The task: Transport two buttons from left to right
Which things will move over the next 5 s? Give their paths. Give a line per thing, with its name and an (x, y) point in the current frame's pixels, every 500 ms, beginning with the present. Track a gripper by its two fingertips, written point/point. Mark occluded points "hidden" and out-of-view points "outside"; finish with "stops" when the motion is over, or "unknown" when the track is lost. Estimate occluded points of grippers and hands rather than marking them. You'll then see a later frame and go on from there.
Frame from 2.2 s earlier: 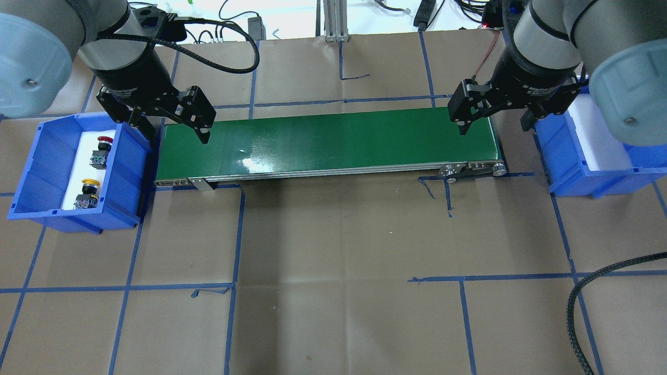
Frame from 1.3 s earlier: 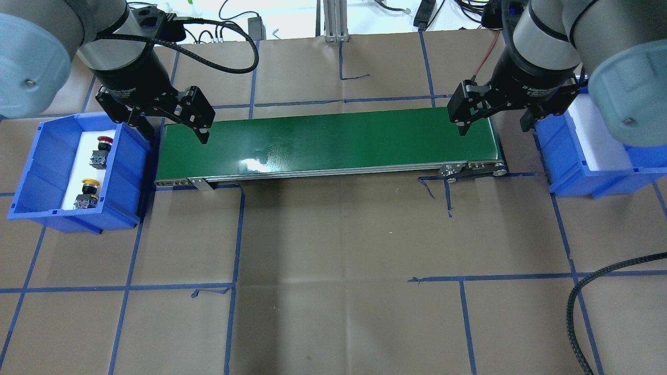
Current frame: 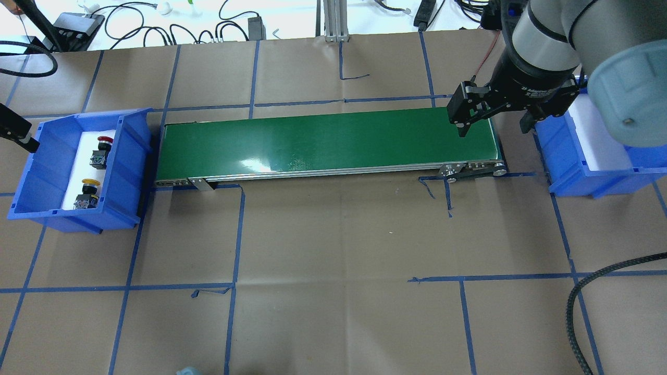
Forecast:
yellow-capped push button: (88, 194) (88, 194) (88, 194) (88, 194) (88, 194) (88, 194) (88, 194) (81, 189) (59, 170) (56, 142) (106, 113)
robot's left gripper: outside/(36, 147) (3, 161)/(44, 161) (37, 178)/(76, 178) (56, 187)/(92, 186) (70, 193)/(105, 192) (70, 194)/(106, 193) (78, 196)/(104, 195) (78, 191)/(94, 190) (48, 170)/(66, 170) (41, 143)/(59, 143) (101, 108)/(120, 108)

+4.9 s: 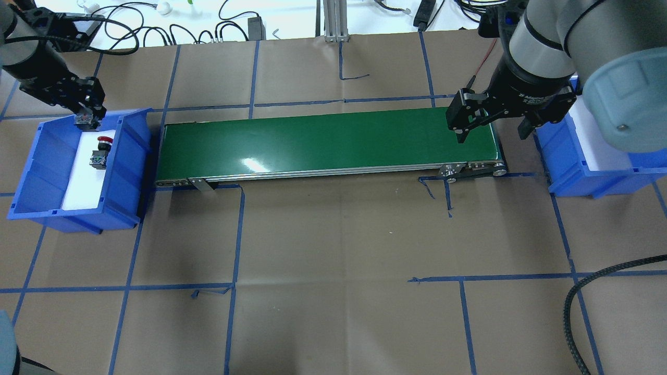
yellow-capped push button: (89, 114) (162, 114) (205, 134) (212, 140) (219, 147) (227, 149) (236, 147) (245, 145) (255, 143) (264, 143) (273, 143)
robot's left gripper: (85, 113)/(103, 113) (158, 113)/(177, 113) (197, 132)/(214, 132) (205, 145)/(222, 145) (203, 145)/(225, 145) (182, 127)/(220, 128) (156, 116)/(200, 116) (110, 113)/(154, 112) (38, 125)/(78, 128) (37, 136)/(75, 137) (59, 141)/(94, 142)

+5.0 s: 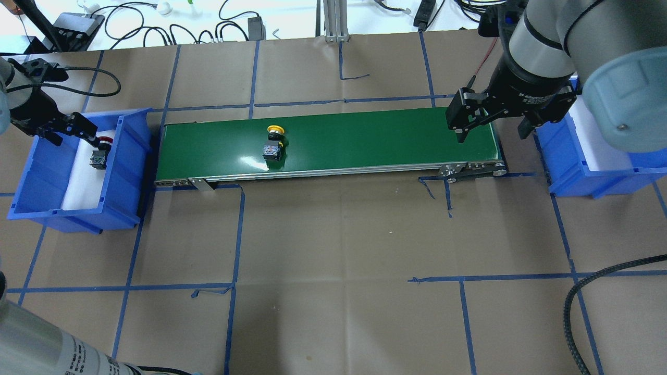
yellow-capped push button: (273, 143) (283, 142) (292, 142) (302, 141) (310, 141) (320, 140) (329, 139) (339, 139) (346, 138) (355, 138) (365, 137)
red-capped push button: (101, 152) (101, 152) (101, 152) (95, 148) (73, 132) (42, 117) (90, 107) (130, 102) (167, 113) (183, 130) (193, 137)
robot's left gripper: (60, 141)/(95, 142) (77, 148)/(110, 149) (83, 150)/(113, 152) (90, 148)/(105, 149) (64, 130)/(81, 131) (33, 115)/(52, 116) (81, 105)/(100, 105) (121, 101)/(140, 102) (160, 112)/(179, 112) (176, 129)/(193, 129) (185, 136)/(202, 137)

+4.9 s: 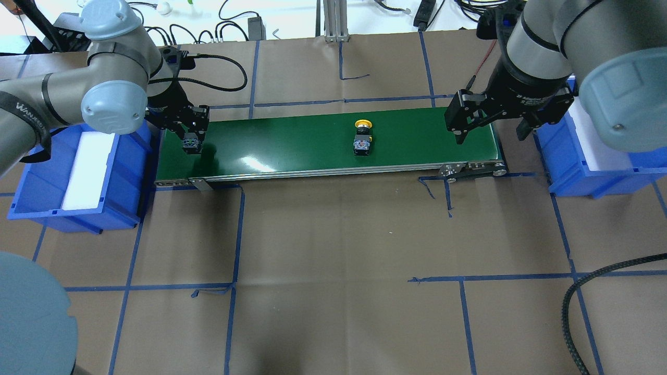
yellow-capped push button: (363, 138) (372, 136) (380, 136) (389, 135) (398, 135) (406, 134) (415, 133) (422, 133) (432, 131) (460, 121) (525, 113)
red-capped push button: (193, 136) (195, 140) (199, 142) (207, 144) (215, 144) (224, 143) (232, 143) (240, 143) (248, 142) (256, 142) (264, 141)
robot's left gripper: (184, 135)/(201, 136) (187, 140)/(204, 140) (188, 142)/(205, 142) (173, 133)/(210, 132) (156, 124)/(197, 124) (139, 135)/(188, 135) (134, 148)/(185, 147) (144, 144)/(195, 144) stops
robot's right gripper: (460, 139)/(516, 136) (460, 137)/(516, 134) (448, 117)/(498, 114) (438, 100)/(484, 98) (431, 95)/(475, 95) (425, 105)/(466, 108) (408, 115)/(446, 120) (405, 128)/(442, 132) (410, 135)/(438, 138) (449, 124)/(467, 123) (547, 87)/(569, 86)

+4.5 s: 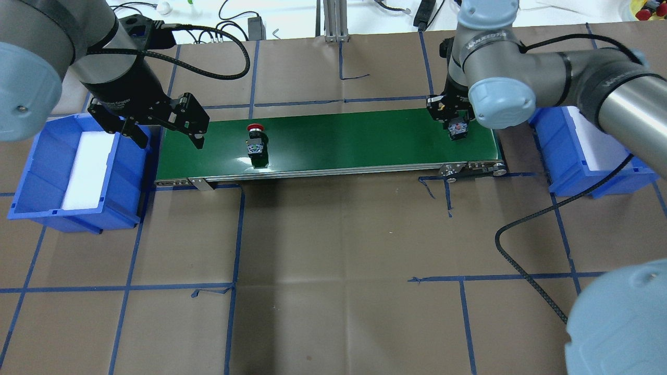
yellow-capped push button: (456, 122) (521, 113) (586, 104) (612, 120) (604, 146) (598, 155) stops
red-capped push button: (255, 142) (263, 141) (271, 141) (280, 141) (288, 139) (297, 139) (306, 138) (315, 138) (324, 137) (333, 137) (342, 136)
robot's right gripper: (446, 126)/(463, 125) (540, 89)/(562, 87) (612, 89)/(632, 88) (603, 121)/(620, 120) (593, 148)/(611, 148) (588, 158)/(605, 159) (586, 154)/(613, 154) (598, 134)/(634, 135) (626, 109)/outside (621, 95)/outside (554, 79)/(606, 75)

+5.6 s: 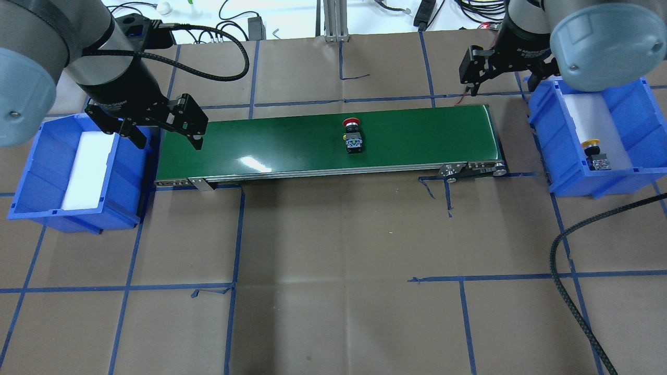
red-capped push button: (353, 135) (362, 134) (371, 134) (380, 133) (390, 133) (399, 132) (409, 132) (418, 131) (427, 130) (476, 109) (517, 91)
robot's right gripper: (476, 91)/(529, 88) (465, 102)/(516, 99) (462, 106)/(511, 103) (445, 109)/(491, 109) (426, 111)/(468, 113) (408, 113)/(448, 117) (401, 117)/(439, 120) (401, 128)/(438, 130) (411, 133)/(443, 133) (445, 127)/(463, 125) (526, 86)/(546, 83)

